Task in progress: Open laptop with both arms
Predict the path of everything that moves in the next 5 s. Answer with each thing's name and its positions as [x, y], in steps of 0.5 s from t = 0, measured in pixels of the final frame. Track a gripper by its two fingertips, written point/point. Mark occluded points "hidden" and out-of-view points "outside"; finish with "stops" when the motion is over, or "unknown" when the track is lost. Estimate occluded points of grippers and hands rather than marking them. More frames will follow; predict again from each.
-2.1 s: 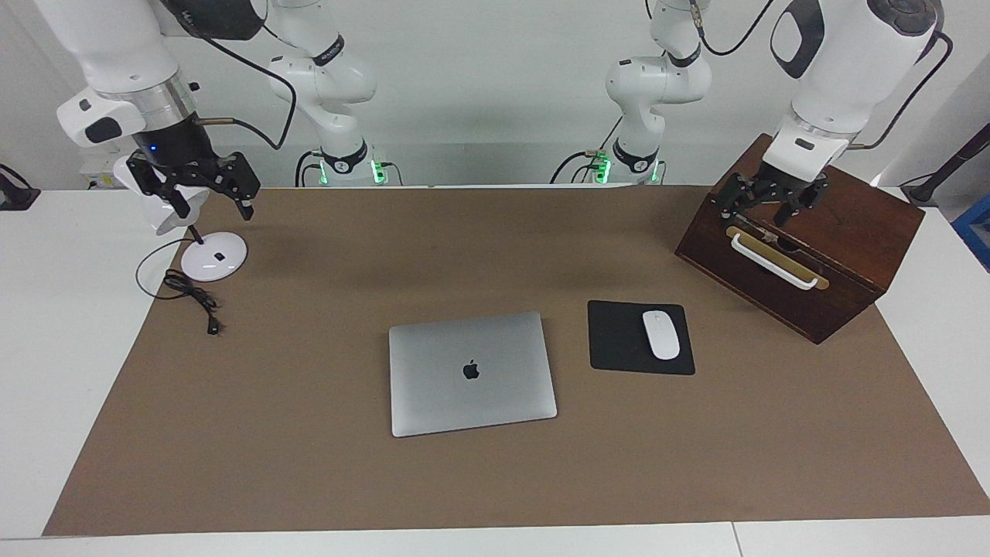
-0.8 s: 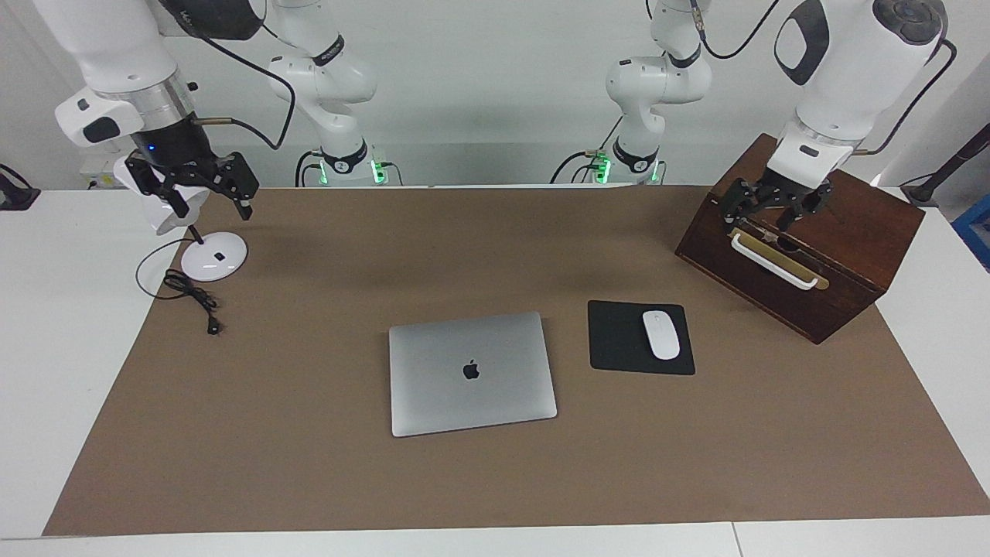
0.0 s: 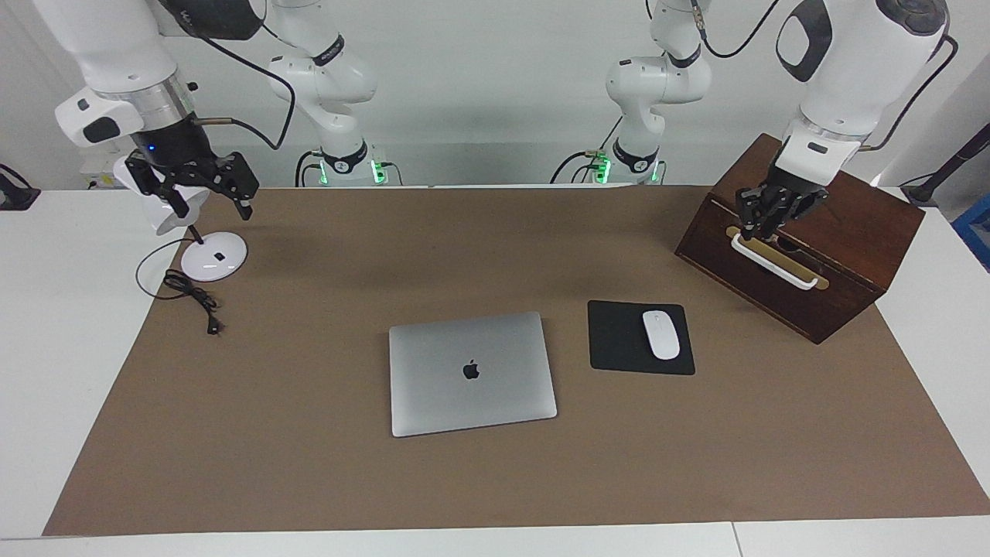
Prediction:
robot's left gripper: [747, 235]/[766, 233] [715, 235]/[715, 235] [680, 244]/[680, 244] [638, 253]/[638, 253] [609, 273]/[609, 273] [593, 290]/[593, 290] [581, 298]/[580, 298] [574, 309]/[573, 309] [568, 316]/[568, 316] [551, 315]/[551, 315] [547, 318]/[547, 318]
robot's right gripper: [186, 214]/[246, 216] [186, 214]/[246, 216] [200, 215]/[260, 215] [266, 226]/[326, 216] [307, 239]/[360, 219] [344, 255]/[382, 234] [359, 266]/[386, 246] [380, 268]/[399, 251] [398, 276]/[410, 258] [415, 285]/[423, 267] [431, 300]/[438, 278]

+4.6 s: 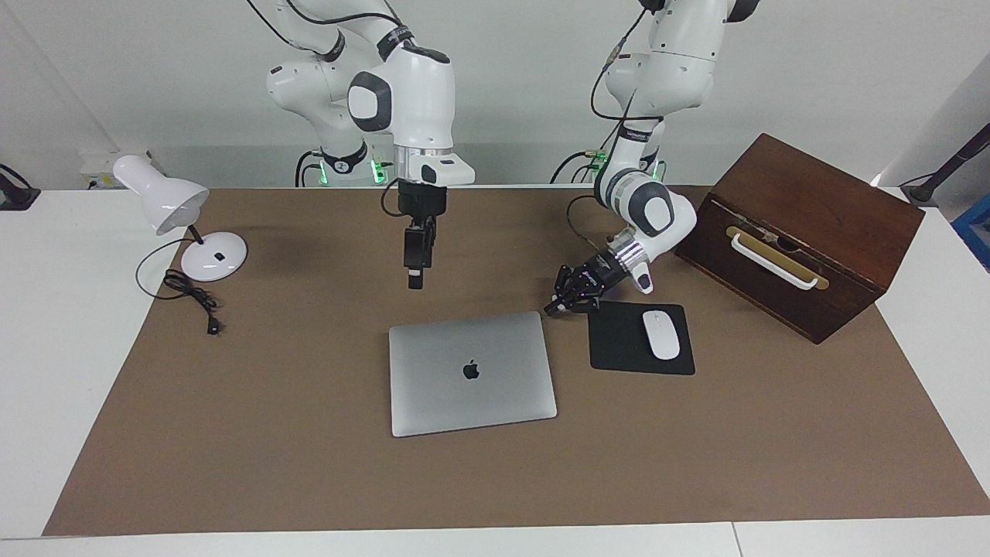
robot's left gripper: [549, 316]/[549, 315] [547, 319]/[547, 319] [541, 323]/[541, 323] [541, 325]/[540, 325] [537, 327]/[537, 327] stops
robot's right gripper: [416, 288]/[425, 269] [439, 303]/[444, 281] [454, 312]/[456, 289] [454, 320]/[457, 298] [457, 331]/[461, 310] stops

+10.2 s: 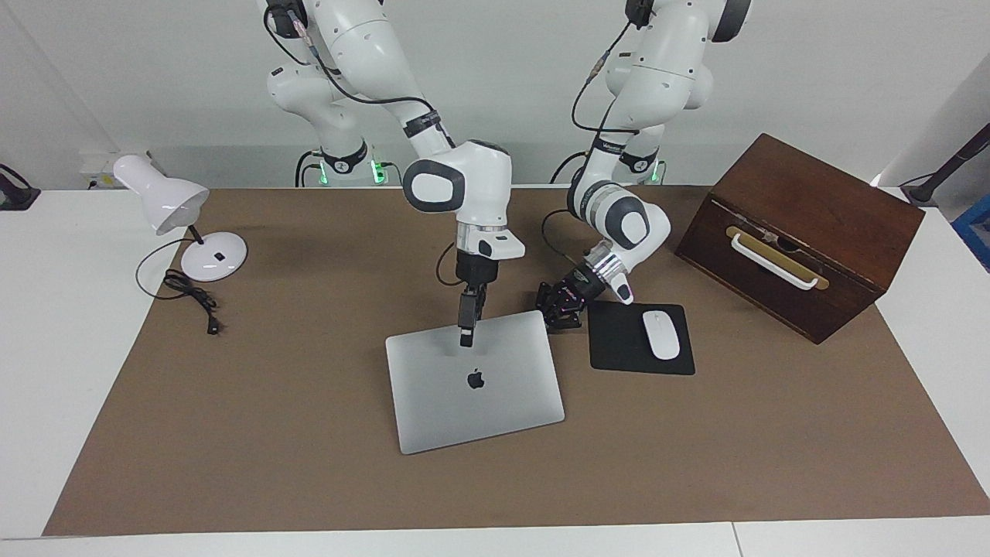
robot's right gripper: [467, 345]/[474, 327] [468, 346]/[475, 329] [468, 349]/[474, 333] [465, 356]/[471, 339] [471, 355]/[476, 340] [475, 355]/[480, 341] [477, 358]/[482, 343] [476, 367]/[482, 353] [472, 377]/[479, 362] [476, 384]/[482, 367] [473, 394]/[479, 377]

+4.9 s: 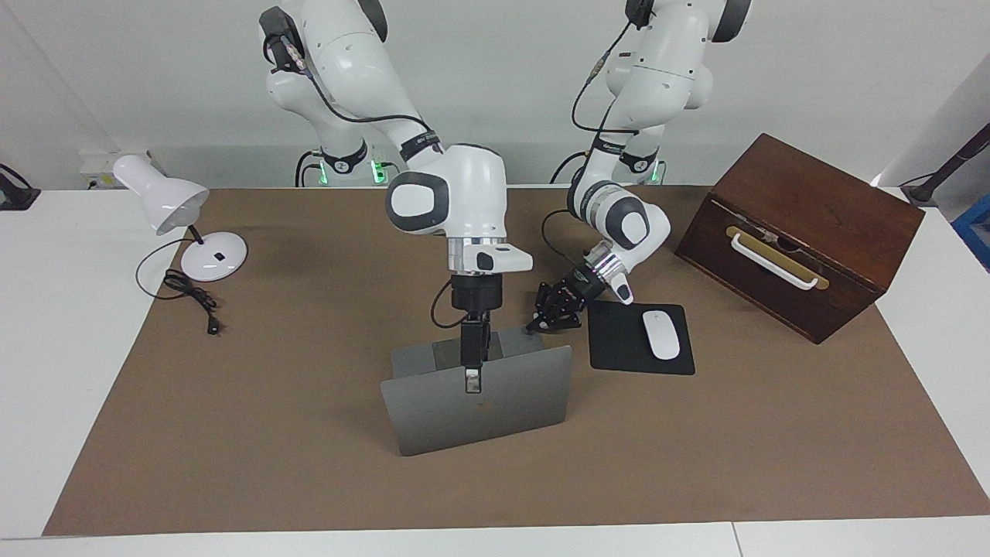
robot's left gripper: [531, 334]/[531, 334] [531, 334]/[531, 334] [531, 334]/[531, 334] [531, 334]/[531, 334] [531, 334]/[531, 334] [531, 334]/[531, 334] [531, 334]/[531, 334] [536, 339]/[536, 338] [554, 351]/[554, 351] [561, 353]/[561, 353] [581, 363]/[581, 362]
robot's right gripper: [474, 391]/[481, 374] [472, 402]/[478, 383] [475, 408]/[479, 388] [474, 418]/[480, 396] [474, 422]/[482, 399] [458, 415]/[469, 389] [442, 388]/[459, 363] [416, 343]/[451, 321] [367, 299]/[420, 284] [291, 256]/[356, 250] [254, 224]/[320, 228]

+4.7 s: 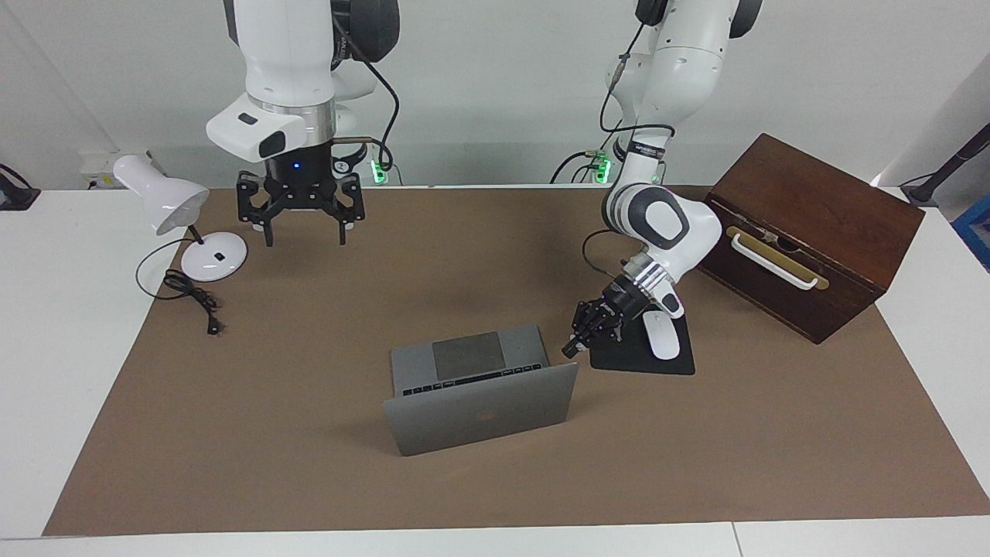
robot's left gripper: [570, 357]/[569, 357] [598, 369]/[598, 369] [632, 384]/[632, 384] [674, 387]/[674, 386] [705, 364]/[705, 363] [732, 295]/[733, 294] [744, 239]/[747, 237] [740, 240]/[774, 221] [740, 225]/[781, 211] [748, 223]/[795, 217] [748, 223]/[795, 217]
robot's right gripper: [271, 241]/[337, 240] [253, 215]/[318, 221] [240, 208]/[303, 213] [235, 200]/[298, 205] [224, 183]/[289, 186] [216, 193]/[277, 195] [227, 213]/[286, 215] [240, 222]/[298, 222] [243, 201]/[299, 201] [237, 194]/[293, 193] [230, 194]/[287, 193]

